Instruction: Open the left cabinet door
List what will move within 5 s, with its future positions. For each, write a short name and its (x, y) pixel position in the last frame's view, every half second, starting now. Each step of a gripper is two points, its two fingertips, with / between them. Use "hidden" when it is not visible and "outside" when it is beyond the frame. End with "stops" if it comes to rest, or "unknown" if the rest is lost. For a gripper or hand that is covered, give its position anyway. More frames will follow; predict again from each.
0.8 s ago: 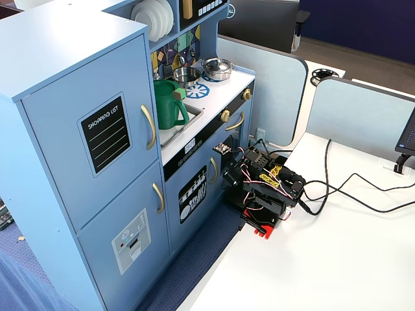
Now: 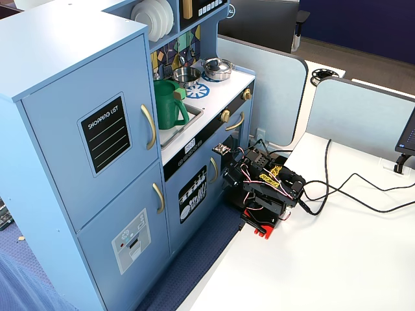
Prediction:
blue cabinet door with shopping list: (98, 130) (98, 130) (98, 130) (98, 130) (101, 131) (106, 134) (109, 136) (113, 138) (120, 146) (125, 155) (126, 156)
black robot gripper: (222, 186)/(224, 189) (198, 155)/(198, 163) (177, 130)/(175, 142) (164, 129)/(162, 145) (154, 131)/(154, 149) (155, 134)/(157, 152) (167, 131)/(167, 147) (179, 129)/(178, 143) (176, 154)/(178, 169) (177, 151)/(179, 166) (198, 172)/(202, 179)

